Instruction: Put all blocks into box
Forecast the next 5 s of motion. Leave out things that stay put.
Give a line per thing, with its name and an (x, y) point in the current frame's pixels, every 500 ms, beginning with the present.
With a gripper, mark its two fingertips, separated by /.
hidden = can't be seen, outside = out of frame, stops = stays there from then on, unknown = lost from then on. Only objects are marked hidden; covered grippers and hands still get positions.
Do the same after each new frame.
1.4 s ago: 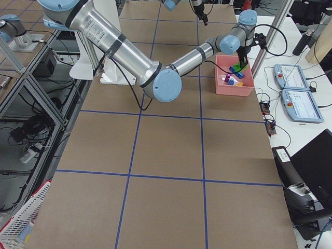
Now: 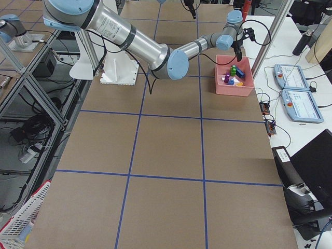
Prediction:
robot's left gripper: (191, 13)/(194, 20) (191, 11)/(194, 18) (193, 3)/(195, 11) outside/(195, 6) outside/(191, 1) outside outside stops
robot's right gripper: (237, 50)/(240, 60) (244, 56)/(248, 67) (236, 99)/(241, 112) (219, 130)/(223, 145) (208, 139)/(211, 155) (206, 145)/(208, 162) (201, 146)/(202, 164) (190, 151)/(192, 169) (181, 159)/(183, 178) stops

